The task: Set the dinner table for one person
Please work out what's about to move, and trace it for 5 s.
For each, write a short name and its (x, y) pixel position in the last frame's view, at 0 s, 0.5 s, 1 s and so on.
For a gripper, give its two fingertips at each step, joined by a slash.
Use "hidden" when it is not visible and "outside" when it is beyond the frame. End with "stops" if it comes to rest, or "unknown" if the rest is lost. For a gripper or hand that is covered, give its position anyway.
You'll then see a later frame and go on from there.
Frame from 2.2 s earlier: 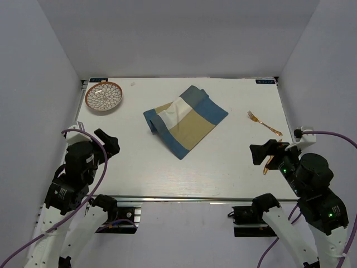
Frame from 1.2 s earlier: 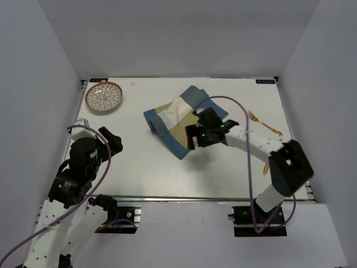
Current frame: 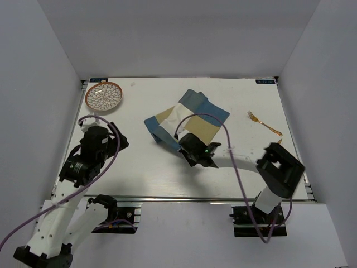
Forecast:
blue, tan and white placemat: (187, 123) (191, 131) (192, 133) (192, 134) (183, 125) (180, 105) (181, 95) (178, 93) (176, 111) (172, 117) (174, 117)
robot's left gripper: (108, 147)/(125, 138) (137, 150)/(151, 140) (143, 141)/(153, 134) (149, 138)/(149, 137) (148, 116)/(148, 116) (103, 52)/(103, 52) (133, 73)/(133, 73) (143, 46)/(143, 46) (138, 130)/(148, 123) (142, 127)/(156, 118) (142, 137)/(157, 130)
robot's right gripper: (189, 158)/(189, 158) (196, 161)/(196, 161) (198, 165)/(198, 165) (197, 165)/(197, 165) (205, 146)/(205, 146) (238, 84)/(238, 84) (224, 71)/(224, 71) (217, 56)/(217, 56) (215, 129)/(231, 126) (195, 133)/(209, 133) (192, 123)/(207, 123)

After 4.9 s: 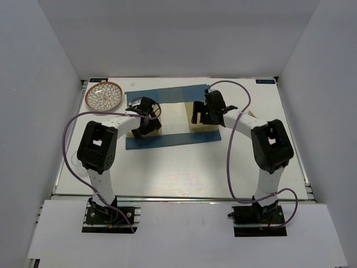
blue, tan and white placemat: (172, 117) (180, 117) (188, 118) (193, 119) stops
patterned plate with brown rim: (104, 97) (104, 97) (104, 97) (104, 97) (104, 97) (104, 97) (104, 97) (104, 97) (104, 97) (106, 93) (113, 95)
robot's left gripper: (142, 137)/(156, 130) (148, 131)/(163, 125) (161, 122)/(175, 116) (162, 124)/(176, 118) (160, 130)/(174, 123) (156, 130)/(171, 124) (136, 113)/(151, 101) (108, 117)/(115, 101) (106, 116)/(109, 100) (105, 113)/(106, 104) (108, 109)/(108, 109)
robot's right gripper: (192, 121)/(207, 122) (202, 131)/(216, 133) (214, 129)/(227, 134) (218, 133)/(232, 139) (221, 136)/(235, 141) (220, 114)/(234, 120) (221, 126)/(234, 126) (220, 140)/(230, 133) (215, 144)/(221, 138) stops

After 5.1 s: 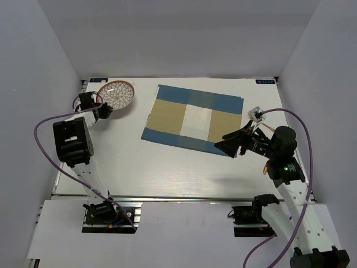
patterned plate with brown rim: (115, 95) (170, 77) (195, 111) stops
clear drinking glass: hidden (83, 161) (83, 161) (83, 161) (83, 161) hidden (83, 161) (83, 161) (83, 161) (84, 161) (99, 148)
robot's left gripper: (112, 108)/(112, 107) (160, 89)/(160, 89) (180, 116)/(180, 116) (180, 117)/(180, 117) (177, 118)/(186, 112) (154, 109)/(169, 100) (104, 132)/(120, 119) (65, 165)/(75, 147) (70, 176)/(77, 158) (78, 176)/(81, 163) (87, 158)/(87, 158)
robot's right gripper: (215, 143)/(222, 136) (220, 144)/(229, 140) (221, 146)/(230, 144) (221, 148)/(231, 145) (221, 148)/(230, 145) (222, 143)/(234, 143) (223, 140)/(235, 142) (216, 146)/(226, 147) (213, 148)/(222, 147) (212, 148)/(220, 147) (207, 140)/(217, 138)

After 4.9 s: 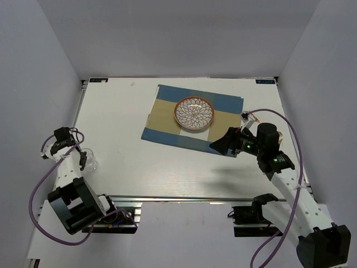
clear drinking glass: (87, 160) (141, 106) (187, 114) (196, 114) (195, 113) (199, 107) (221, 94) (228, 97) (233, 98) stops
robot's left gripper: (83, 166)/(83, 166) (135, 110)/(135, 110) (179, 116)/(179, 116) (186, 118)/(186, 118) (172, 115)/(191, 109) (126, 133)/(146, 125) (106, 152)/(127, 146) (106, 150)/(127, 144) (107, 150)/(127, 145) (107, 150)/(128, 145) (112, 149)/(132, 145)
robot's right gripper: (210, 144)/(219, 142) (186, 112)/(201, 109) (195, 102)/(213, 102) (199, 110)/(207, 110) (201, 114)/(201, 114) (208, 102)/(209, 102) (229, 93)/(230, 93) (236, 97)/(237, 97) (232, 97)/(246, 101) (256, 101)/(270, 111) (261, 150)/(274, 163)

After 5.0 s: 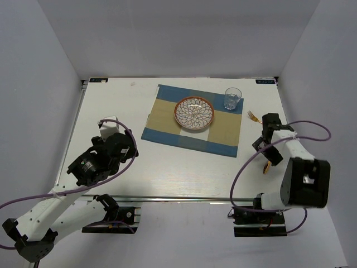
gold knife: (272, 156) (272, 156) (272, 156) (272, 156) (267, 155) (261, 151) (252, 139) (233, 132) (228, 133) stops
robot's left gripper: (112, 149)/(132, 145) (110, 150)/(131, 145) (111, 150)/(132, 146) (110, 150)/(131, 145) (107, 151)/(127, 145) (105, 151)/(125, 145) (103, 151)/(124, 145) stops
robot's right gripper: (260, 152)/(273, 164) (264, 160)/(276, 173) (262, 155)/(273, 167) (264, 156)/(272, 164) (264, 156)/(264, 156) (259, 158)/(260, 159) (250, 143)/(251, 143) (231, 134)/(232, 135) (227, 138)/(228, 138) (226, 136)/(227, 136) (218, 131)/(234, 135)

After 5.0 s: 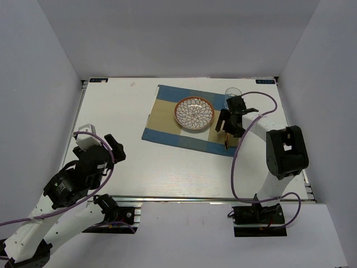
gold fork: hidden (264, 124) (264, 124) (264, 124) (259, 123) (244, 97) (170, 103) (159, 109) (161, 117) (158, 117) (157, 117)
robot's left gripper: (101, 152)/(121, 145) (100, 152)/(119, 145) (99, 153)/(118, 145) (95, 153)/(114, 145) (95, 153)/(115, 145) (95, 154)/(114, 145) (93, 155)/(112, 146) stops
robot's right gripper: (218, 131)/(234, 135) (236, 115)/(252, 119) (249, 104)/(266, 103) (256, 128)/(269, 125) (259, 125)/(259, 125) (251, 101)/(251, 101) (170, 104)/(170, 104) (159, 110)/(159, 110) (160, 119)/(160, 119) (157, 119)/(157, 119) (156, 119)/(157, 119)

